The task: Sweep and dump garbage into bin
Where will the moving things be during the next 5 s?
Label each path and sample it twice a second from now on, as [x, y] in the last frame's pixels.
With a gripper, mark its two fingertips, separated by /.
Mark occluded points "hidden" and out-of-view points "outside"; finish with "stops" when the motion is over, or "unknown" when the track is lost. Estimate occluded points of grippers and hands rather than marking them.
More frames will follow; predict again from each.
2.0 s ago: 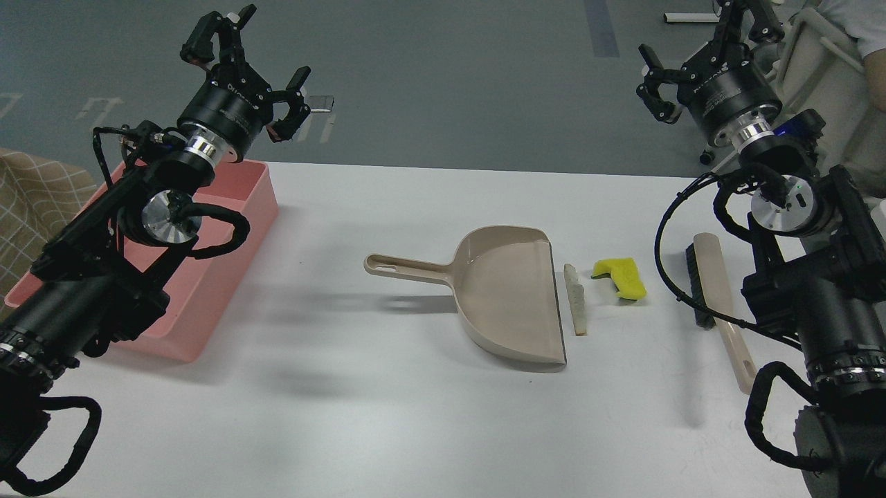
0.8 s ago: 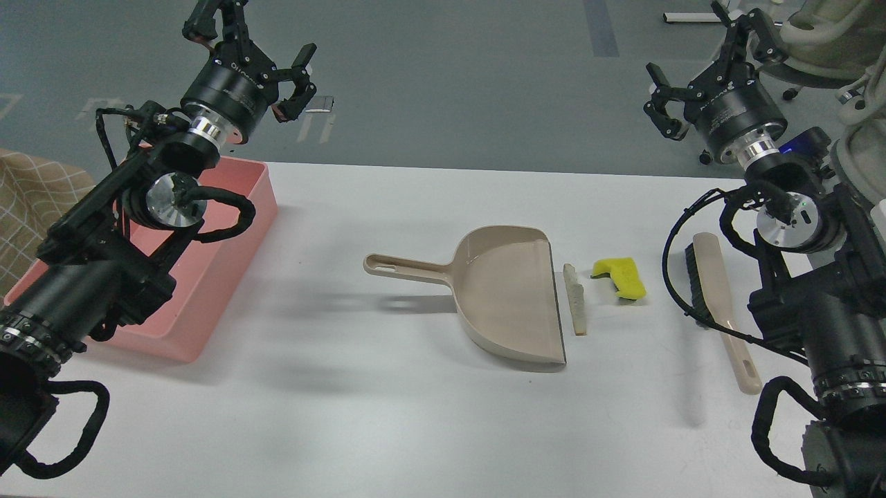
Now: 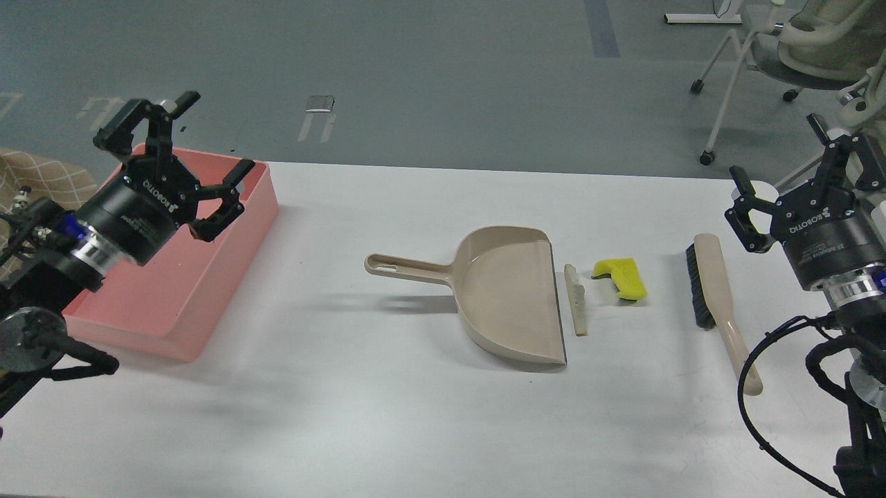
robot's left gripper: [196, 97]/[247, 158] [272, 232]/[289, 284] [354, 279]/[347, 314] [371, 250]/[365, 285] [378, 238]/[373, 269] [396, 251]/[393, 261] [398, 249]/[398, 249] [395, 251]/[395, 251] [398, 247]/[398, 247] [398, 247]/[398, 247] [392, 253]/[392, 253]
robot's right gripper: [816, 117]/[740, 164] [815, 127]/[739, 173] [835, 126]/[756, 172] [839, 128]/[760, 174] [843, 130]/[763, 175] [841, 131]/[763, 176] [844, 126]/[767, 173] [871, 129]/[866, 178] [740, 268]/[779, 281] [724, 300]/[761, 312] [723, 323]/[740, 329]

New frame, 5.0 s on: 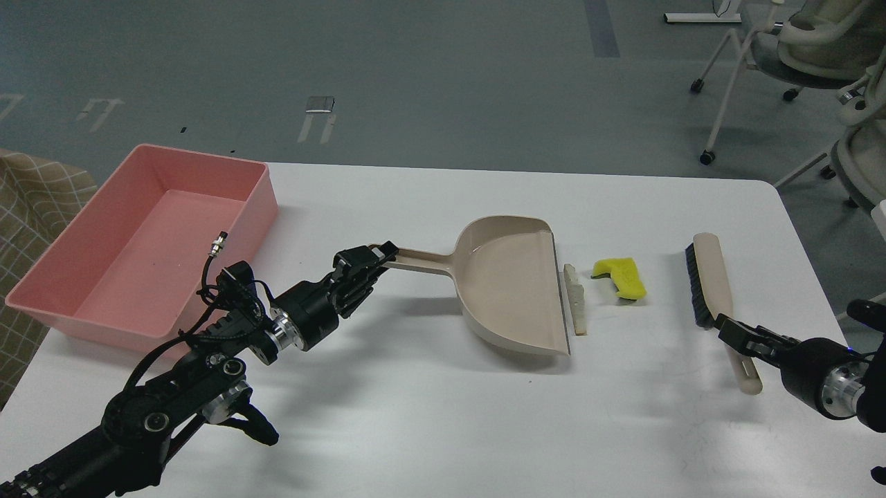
beige dustpan: [494, 281] [493, 281] [491, 287] [488, 295] [486, 293] [483, 250] [391, 158] [238, 102] [117, 124] [79, 149] [71, 163]
beige hand brush: [720, 304] [723, 310] [667, 303] [604, 299] [577, 255] [703, 262] [722, 316] [723, 317] [716, 309] [704, 299] [695, 291]
yellow sponge piece: [620, 278] [620, 278] [603, 277] [551, 273] [504, 270] [497, 231] [405, 149] [233, 98] [139, 132] [162, 178] [201, 203]
triangular bread slice: [574, 299] [574, 299] [567, 299] [538, 300] [495, 305] [489, 267] [404, 186] [254, 127] [144, 149] [105, 183] [107, 214]
robot's left gripper: [392, 253]/[392, 253] [391, 253]/[391, 253] [393, 259]/[393, 259] [391, 269]/[391, 269] [389, 264]/[389, 264] [382, 239]/[382, 239] [278, 161]/[278, 161] [80, 112]/[80, 112] outside outside outside
robot's right gripper: [722, 323]/[741, 329] [725, 337]/[725, 337] [680, 325]/[680, 325] [587, 325]/[587, 325] [572, 281]/[572, 281] [703, 268]/[705, 269] [726, 344]/[728, 345] [725, 338]/[727, 339] [720, 334]/[722, 335] [702, 324]/[704, 325] [695, 315]/[696, 316]

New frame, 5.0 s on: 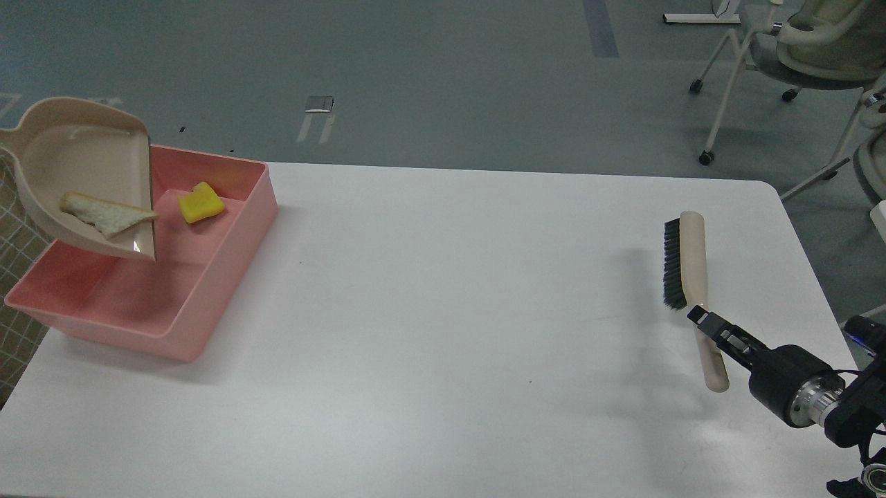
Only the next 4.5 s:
beige dustpan: [72, 172] [58, 84] [187, 27] [418, 167] [498, 271] [463, 276] [453, 279] stops
beige hand brush: [695, 292] [698, 287] [721, 283] [754, 283] [737, 292] [722, 316] [724, 324] stops
robot's left gripper: outside outside outside [310, 133]/[310, 133] [412, 232]/[412, 232] [366, 236]/[366, 236] [355, 221]/[346, 248] [334, 208]/[325, 238] [315, 158]/[310, 195] [194, 2]/[235, 64]
robot's right gripper: [695, 315]/[697, 316] [695, 311]/[696, 312] [725, 305]/[726, 307] [762, 304]/[764, 305] [732, 320]/[735, 321] [725, 342]/[728, 343] [715, 343]/[736, 351] [709, 332]/[747, 347] [732, 286]/[781, 305] [721, 66]/[743, 103]

